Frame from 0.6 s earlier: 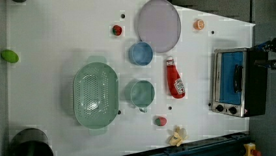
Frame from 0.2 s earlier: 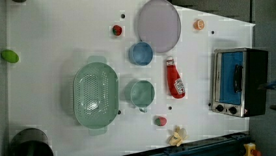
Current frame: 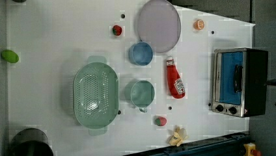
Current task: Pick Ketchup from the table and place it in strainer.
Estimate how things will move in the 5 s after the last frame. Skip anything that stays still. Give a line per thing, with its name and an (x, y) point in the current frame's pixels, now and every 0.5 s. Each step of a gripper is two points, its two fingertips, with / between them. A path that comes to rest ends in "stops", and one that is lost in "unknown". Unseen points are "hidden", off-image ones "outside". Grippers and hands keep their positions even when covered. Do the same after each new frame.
red ketchup bottle: (175, 79) (175, 79) (175, 79) (175, 79) (175, 79) (176, 78) (188, 77) (208, 80) (213, 83) (182, 85) (142, 91)
robot gripper: (265, 83)/(275, 85) (224, 80)/(237, 85) (197, 78)/(212, 82) (187, 78)/(202, 79) (174, 83)/(187, 83) (168, 86)/(179, 86) (179, 85)/(189, 86) (197, 89)/(207, 90) (201, 95)/(212, 95) (170, 97)/(183, 98) (129, 101)/(142, 103)

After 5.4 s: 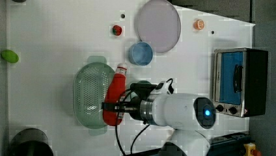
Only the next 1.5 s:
red ketchup bottle: (116, 97) (99, 101) (94, 100) (94, 99)
robot gripper: (102, 106)/(114, 107) (91, 110)/(109, 111) (102, 99)/(121, 101) (144, 78)/(164, 90)

